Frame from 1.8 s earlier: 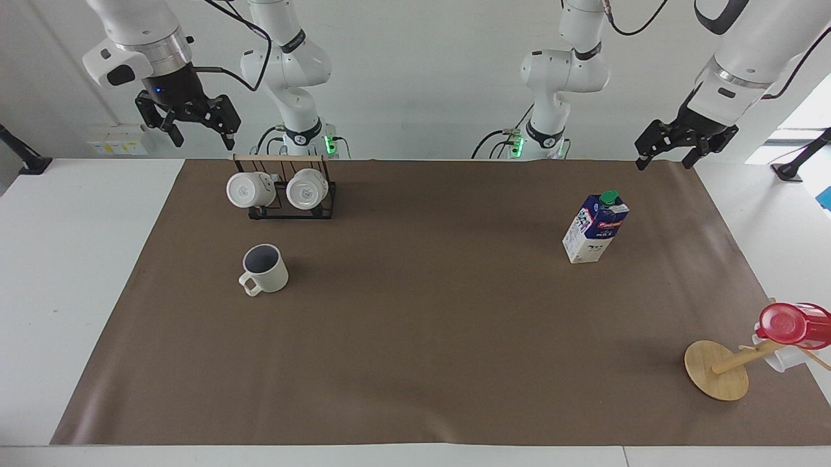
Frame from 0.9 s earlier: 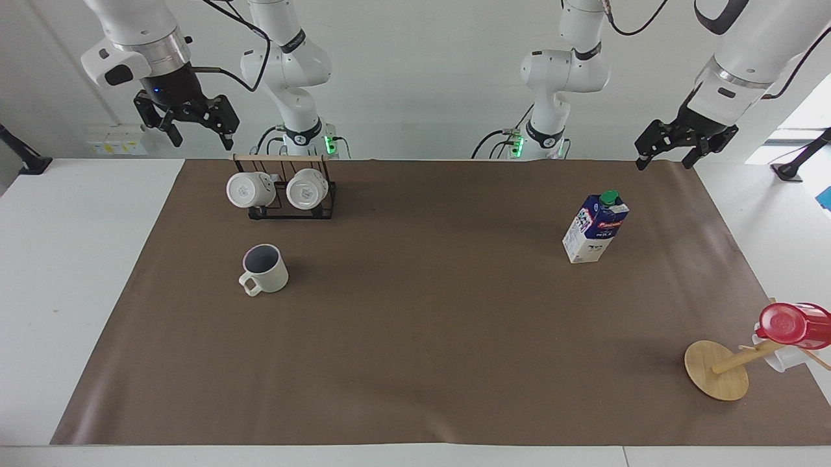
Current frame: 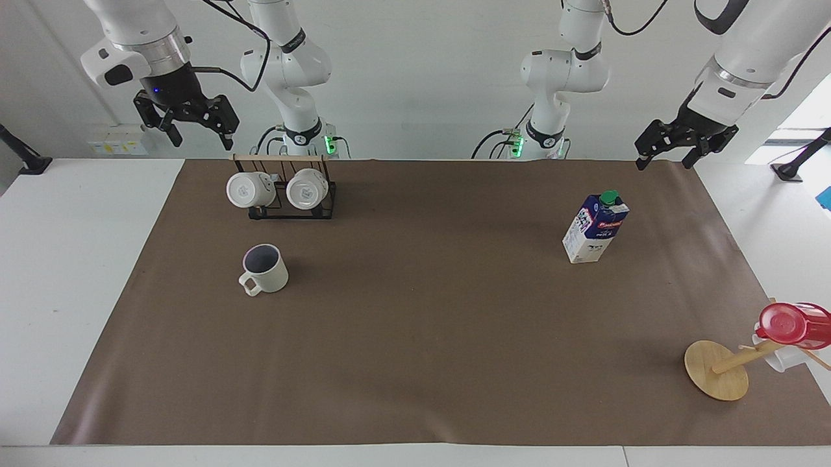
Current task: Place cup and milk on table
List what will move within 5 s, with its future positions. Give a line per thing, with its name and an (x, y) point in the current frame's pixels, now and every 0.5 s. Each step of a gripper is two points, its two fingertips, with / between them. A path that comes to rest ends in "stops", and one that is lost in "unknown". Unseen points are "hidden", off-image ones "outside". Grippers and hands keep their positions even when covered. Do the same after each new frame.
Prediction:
white mug with dark interior: (264, 269) (264, 269) (264, 269) (264, 269) (264, 269) (264, 269) (264, 269) (264, 269) (263, 271) (264, 276) (295, 270)
robot's right gripper: (180, 143)/(227, 147) (180, 143)/(227, 147) (182, 145)/(229, 149) (212, 187)/(257, 192) (233, 234)/(274, 238) (247, 257)/(285, 262) (258, 268)/(295, 272) (262, 270)/(295, 274) (276, 274)/(282, 275) (280, 275)/(282, 275) (305, 274)/(307, 275)

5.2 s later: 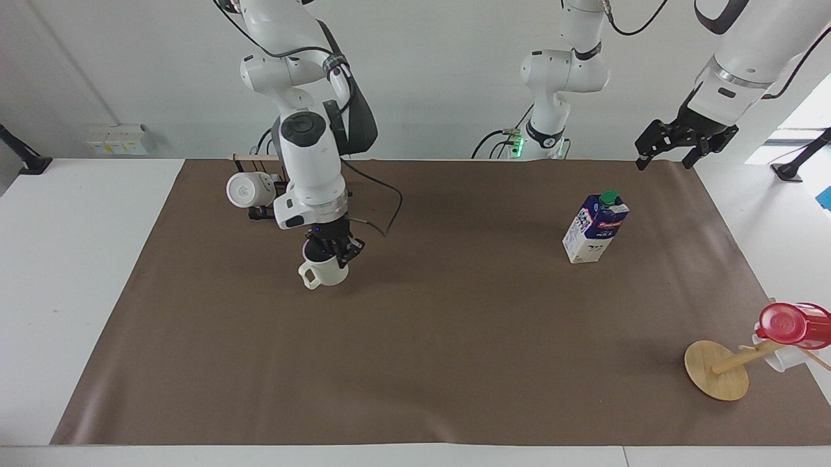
white mug with dark interior: (323, 263) (373, 248) (408, 247) (409, 252) stops
robot's left gripper: (643, 166)/(686, 165) (643, 166)/(686, 165) (643, 166)/(686, 165) (643, 166)/(686, 165) (646, 166)/(689, 164) (644, 166)/(688, 164) (626, 164)/(669, 164) (612, 163)/(654, 164) (604, 173)/(643, 175) (596, 183)/(635, 184) (595, 192)/(634, 193)
robot's right gripper: (338, 266)/(339, 267) (389, 251)/(391, 252) (424, 252)/(425, 253) (423, 258)/(425, 258) (422, 260)/(424, 261) (422, 260)/(424, 261) (412, 257)/(431, 264) (404, 243)/(439, 252) (364, 217)/(403, 225) (316, 196)/(357, 203) (245, 177)/(288, 183)

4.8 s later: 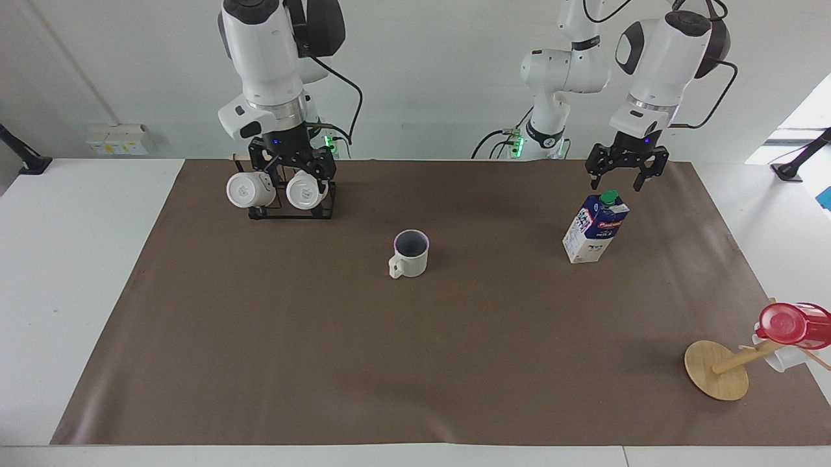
blue and white milk carton: (595, 227) (595, 227) (595, 227) (595, 227) (595, 227) (597, 228) (602, 225) (577, 229) (532, 230) (488, 240) (478, 244)
robot's left gripper: (596, 188)/(636, 189) (593, 196)/(633, 197) (590, 209)/(629, 210) (586, 216)/(623, 217) (590, 214)/(623, 215) (594, 214)/(619, 215) (603, 210)/(624, 210) (574, 212)/(595, 211) (534, 212)/(555, 210) (482, 227)/(502, 225) (470, 234)/(490, 232)
robot's right gripper: (279, 185)/(322, 191) (214, 177)/(257, 184) (189, 166)/(234, 173) (184, 142)/(230, 147) stops

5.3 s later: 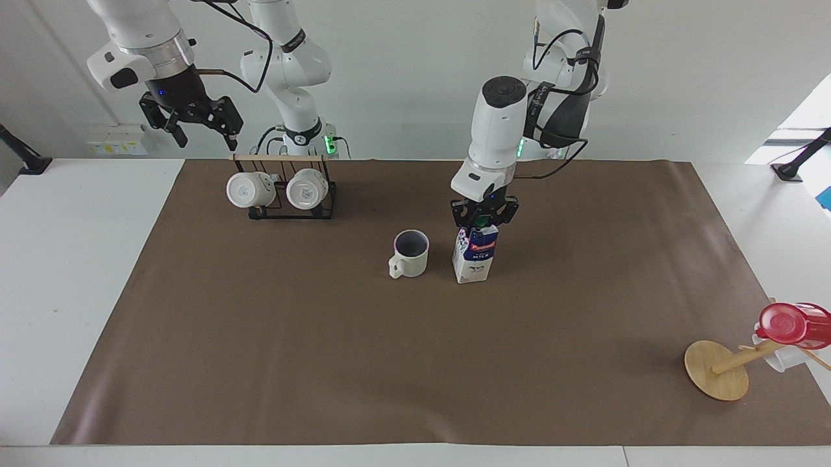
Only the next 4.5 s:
robot's left gripper: (469, 236)/(490, 234) (463, 227)/(501, 224) (498, 199)/(539, 194) (586, 204)/(630, 198) (614, 199)/(658, 193) (626, 187)/(670, 181) (641, 182)/(684, 178) (629, 180)/(673, 177) stops

